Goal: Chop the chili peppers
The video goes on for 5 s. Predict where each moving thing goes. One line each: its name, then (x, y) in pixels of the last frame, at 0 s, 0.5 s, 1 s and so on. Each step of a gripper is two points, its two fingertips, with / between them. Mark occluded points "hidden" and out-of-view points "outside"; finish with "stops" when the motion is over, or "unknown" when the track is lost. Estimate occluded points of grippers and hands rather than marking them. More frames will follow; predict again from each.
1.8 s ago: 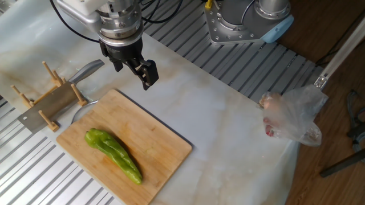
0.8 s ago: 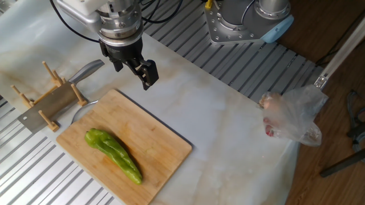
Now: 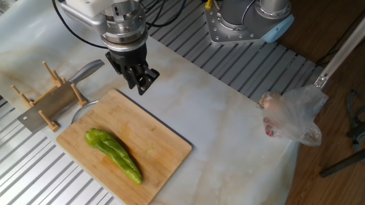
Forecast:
gripper: (142, 92)/(132, 87) (138, 92)/(138, 92) (139, 92)/(138, 92) (137, 92)/(137, 92) (127, 93)/(127, 93) (115, 93)/(114, 92) (118, 88)/(117, 87) (120, 74)/(119, 74) (126, 73)/(125, 72) (128, 75)/(128, 75) (118, 82)/(118, 82)

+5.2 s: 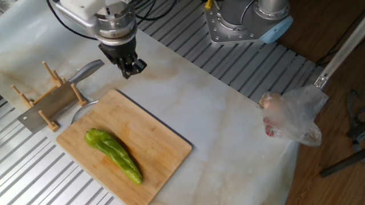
gripper: (125, 79)/(125, 79) (104, 85)/(104, 85) (98, 88)/(98, 88) (81, 90)/(81, 90) (54, 92)/(50, 88) (51, 93)/(41, 86) (51, 91)/(39, 83) (53, 90)/(41, 82) (58, 89)/(45, 81) (59, 86)/(47, 79) (58, 91)/(47, 84)

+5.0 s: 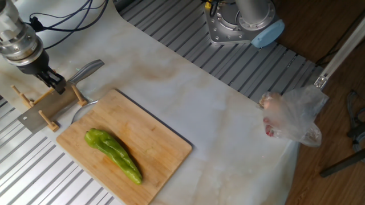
gripper: (62, 94)/(51, 87) (65, 94)/(55, 88) (68, 96)/(59, 89) (68, 96)/(59, 90) (68, 98)/(60, 92) (69, 98)/(61, 92) (69, 99)/(61, 93) (68, 99)/(61, 93) (68, 99)/(62, 94) (70, 99)/(63, 95) (70, 99)/(65, 95)

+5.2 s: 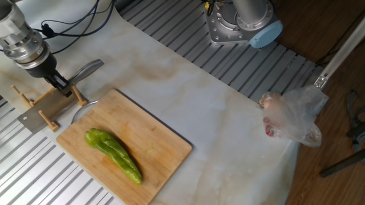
steel cleaver: (58, 99) (58, 99) (58, 99) (58, 99) (57, 99) (54, 96) (48, 93) (37, 90) (37, 90) (50, 93) (62, 92)
gripper: (70, 98)/(65, 95) (70, 97)/(65, 94) (69, 97)/(65, 94) (69, 98)/(65, 95) (67, 96)/(67, 95) (65, 95)/(65, 94) (59, 91)/(58, 91) (48, 85)/(48, 84) (44, 83)/(43, 82) (54, 85)/(53, 85) (62, 80)/(61, 80)

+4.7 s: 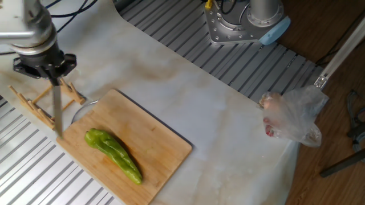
steel cleaver: (55, 93) (67, 92) (67, 102) (59, 115) (59, 128) (65, 132) (67, 133) (70, 131) (73, 129) (76, 129) (79, 129)
gripper: (55, 84)/(55, 84) (62, 80)/(62, 80) (70, 89)/(70, 89) (69, 103)/(69, 102) (72, 119)/(72, 118) (79, 129)/(78, 129) (78, 127)/(78, 127) (77, 123)/(77, 123) (86, 124)/(85, 124) (88, 122)/(88, 122) (90, 125)/(89, 124)

